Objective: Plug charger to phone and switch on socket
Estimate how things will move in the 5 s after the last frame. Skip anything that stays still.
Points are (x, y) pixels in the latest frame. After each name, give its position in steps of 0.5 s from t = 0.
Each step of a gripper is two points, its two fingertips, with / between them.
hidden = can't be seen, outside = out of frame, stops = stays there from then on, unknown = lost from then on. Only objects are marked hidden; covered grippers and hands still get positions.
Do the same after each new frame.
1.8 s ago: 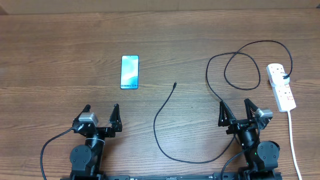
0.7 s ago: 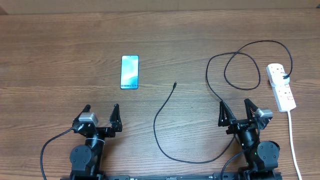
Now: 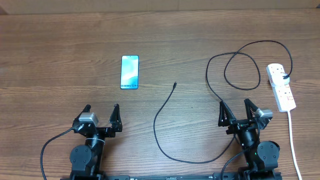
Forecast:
robot's left gripper: (90, 106)/(115, 105) (90, 106)/(115, 105) (90, 106)/(115, 105) (97, 106)/(110, 105) (105, 106)/(105, 106) (108, 113)/(108, 113) (112, 111)/(112, 111) (107, 93)/(112, 91) (108, 75)/(132, 70) (117, 83)/(138, 81) (119, 75)/(140, 73)

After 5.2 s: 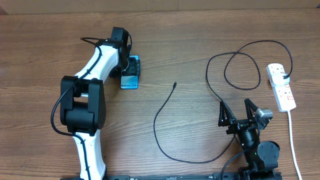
blue-screen Galaxy phone: (130, 72) (131, 78) (131, 78) (131, 78) (131, 80) (130, 85) stops
robot's left gripper: (121, 74)/(138, 73) (118, 91)/(136, 90) (114, 88)/(136, 87) (122, 75)/(143, 72) (122, 84)/(141, 82) (120, 96)/(140, 94) (121, 93)/(141, 91) (123, 92)/(138, 91) (120, 92)/(142, 90) (120, 88)/(142, 87) (122, 88)/(140, 86)

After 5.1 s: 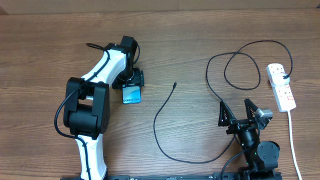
blue-screen Galaxy phone: (131, 86) (130, 87) (136, 92) (144, 94) (147, 95) (150, 96) (155, 100) stops
robot's left gripper: (122, 89)/(140, 86) (122, 90)/(137, 88) (131, 97)/(145, 93) (138, 97)/(151, 93) (139, 97)/(152, 92) (143, 99)/(156, 94) (145, 98)/(160, 94) (144, 98)/(164, 95) (140, 97)/(162, 97) (143, 95)/(164, 96) (143, 95)/(165, 96)
robot's right gripper: (223, 102)/(246, 100) (223, 102)/(246, 100) (212, 109)/(232, 100) (194, 95)/(208, 89) (152, 107)/(163, 101) (150, 101)/(160, 100) (147, 101)/(161, 101) (161, 95)/(178, 97) (162, 97)/(180, 98) (165, 96)/(183, 100) (167, 96)/(184, 101)

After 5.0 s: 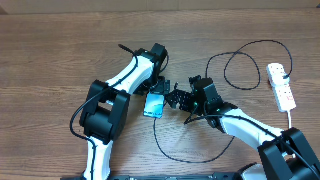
blue-screen Galaxy phone: (155, 100) (155, 100) (155, 100) (155, 100) (155, 100) (154, 101) (154, 102) (156, 104) (160, 106) (159, 106) (162, 100)
robot's left gripper: (143, 95)/(165, 96) (144, 94)/(165, 96) (146, 91)/(167, 94) (145, 94)/(165, 97) (145, 95)/(164, 98) (145, 96)/(163, 98) (145, 98)/(163, 99) (147, 99)/(163, 100) (156, 106)/(172, 104) (155, 105)/(173, 103) (167, 99)/(178, 94)
robot's right gripper: (167, 96)/(184, 101) (168, 97)/(185, 102) (169, 96)/(185, 102) (167, 97)/(184, 101) (167, 97)/(184, 102) (167, 97)/(183, 102) (167, 97)/(184, 102) (160, 100)/(177, 104) (152, 108)/(163, 109) (157, 108)/(157, 108) (161, 102)/(161, 102)

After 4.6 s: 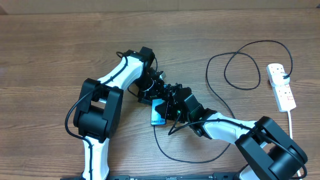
blue-screen Galaxy phone: (159, 106) (163, 98) (166, 90) (170, 87) (171, 89) (169, 87) (166, 87) (165, 87) (165, 88) (154, 85) (137, 83)
robot's left gripper: (155, 105)/(173, 103) (169, 96)/(177, 90) (173, 84)/(174, 82) (176, 86)/(176, 85) (176, 85)/(176, 85) (172, 83)/(172, 83) (170, 84)/(170, 84) (169, 84)/(169, 84) (168, 85)/(168, 85) (162, 81)/(162, 81) (138, 82)/(138, 82)
robot's right gripper: (157, 108)/(157, 108) (163, 99)/(163, 99) (166, 89)/(166, 89) (162, 94)/(167, 99) (158, 92)/(165, 97) (168, 91)/(171, 96) (173, 88)/(176, 94) (174, 88)/(177, 93) (174, 95)/(178, 98) (174, 94)/(178, 99) (171, 88)/(188, 98)

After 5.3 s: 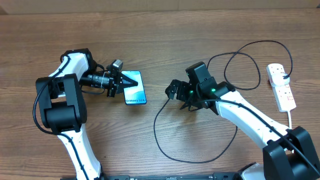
blue-screen Galaxy phone: (134, 87) (133, 89) (133, 89) (123, 83) (119, 81) (118, 81) (118, 82) (118, 82) (118, 82) (118, 84) (118, 78)
robot's left gripper: (137, 85)/(137, 85) (136, 86)/(137, 86) (136, 86)/(136, 86) (125, 81)/(125, 80) (121, 78)/(121, 78) (121, 78)/(121, 78) (121, 79)/(121, 79) (121, 79)/(121, 79) (121, 79)/(121, 79) (121, 80)/(121, 80) (121, 74)/(121, 74)
robot's right gripper: (168, 91)/(188, 98) (169, 91)/(189, 97) (169, 91)/(189, 97) (176, 91)/(184, 93) (176, 78)/(186, 81) (170, 85)/(179, 88) (175, 85)/(179, 86) (176, 87)/(180, 88) (178, 88)/(178, 88) (177, 88)/(178, 89) (172, 87)/(172, 87)

